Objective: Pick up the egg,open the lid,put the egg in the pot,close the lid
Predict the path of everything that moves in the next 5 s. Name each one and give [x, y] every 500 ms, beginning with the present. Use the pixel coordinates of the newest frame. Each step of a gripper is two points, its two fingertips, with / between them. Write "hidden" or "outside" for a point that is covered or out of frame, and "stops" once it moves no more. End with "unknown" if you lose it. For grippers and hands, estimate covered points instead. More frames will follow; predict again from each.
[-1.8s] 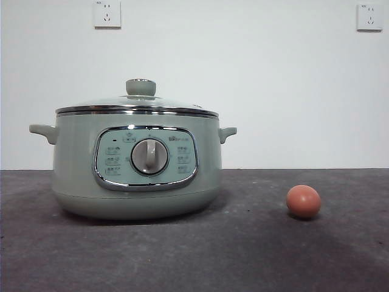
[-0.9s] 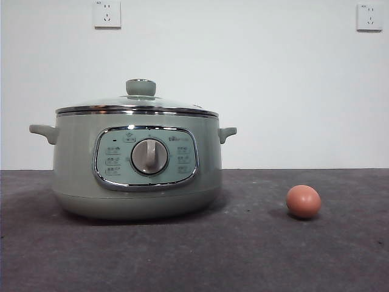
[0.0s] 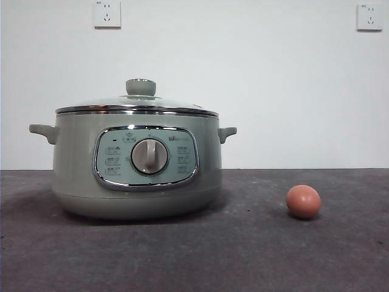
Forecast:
brown egg: [303, 201] [303, 201] [303, 201] [303, 201] [303, 201] [303, 201] [303, 201] [303, 201] [304, 201] [273, 101] hidden
glass pot lid with knob: [137, 103] [137, 103] [137, 103] [137, 103] [131, 80] hidden hidden hidden hidden hidden hidden
left gripper: outside [105, 51]/[146, 31] [123, 94]/[163, 85] [131, 94]/[155, 90] [124, 66]/[149, 62] outside outside outside outside outside outside
right gripper: outside outside outside outside outside [317, 92]/[379, 118] [287, 151]/[352, 167] [279, 199]/[328, 206] [284, 204]/[321, 207] [257, 101]/[288, 104] [189, 114]/[219, 118]

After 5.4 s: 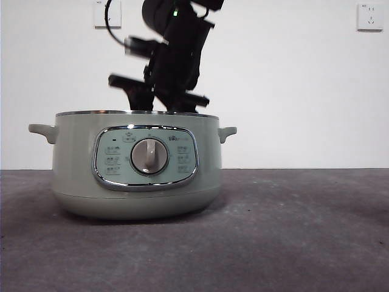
glass pot lid with knob: hidden hidden hidden hidden [109, 29] [125, 66] [138, 98] [138, 102] stops
left gripper: outside outside outside outside [102, 10]/[129, 6] [119, 50]/[145, 46] [133, 86]/[157, 82] [132, 92]/[156, 89] [129, 89]/[156, 83] [125, 78]/[156, 69] outside
right gripper: [132, 141]/[162, 147] [123, 150]/[167, 157] [134, 66]/[183, 81] outside outside outside outside outside outside outside outside

